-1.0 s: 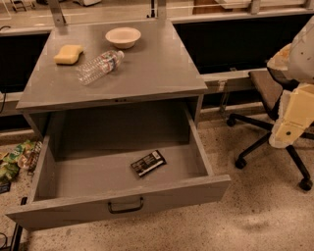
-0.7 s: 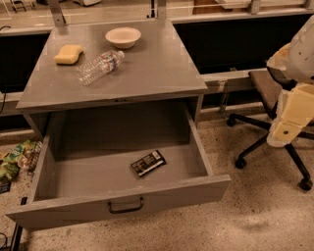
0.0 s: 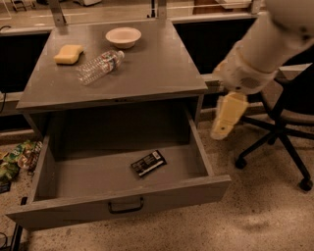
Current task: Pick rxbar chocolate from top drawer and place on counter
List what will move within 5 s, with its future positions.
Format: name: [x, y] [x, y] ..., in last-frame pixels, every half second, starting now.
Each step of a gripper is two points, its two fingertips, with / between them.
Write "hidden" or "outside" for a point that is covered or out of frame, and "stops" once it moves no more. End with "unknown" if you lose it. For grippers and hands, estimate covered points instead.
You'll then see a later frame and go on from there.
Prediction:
robot gripper with yellow fingers: [216, 136]/[214, 73] [196, 142]/[189, 87] [185, 148]/[177, 98] [178, 155]/[171, 108] [171, 161]/[165, 116] [164, 167]/[159, 122] [158, 170]/[154, 126] [154, 172]/[151, 129] [153, 175]/[149, 132] [148, 174]/[148, 141] [147, 166]/[147, 150]

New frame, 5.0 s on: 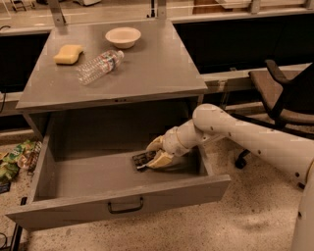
black rxbar chocolate bar: [149, 159] [152, 152] [153, 138] [153, 120] [152, 114] [150, 98] [149, 71] [149, 59] [151, 55] stops
robot gripper with yellow fingers: [147, 166]/[147, 150] [150, 158]/[150, 143] [150, 144]/[152, 128] [149, 126]/[152, 110] [148, 120]/[151, 104] [147, 104]/[149, 87] [145, 76]/[148, 60] [144, 63]/[148, 49] [146, 59]/[152, 47] stops

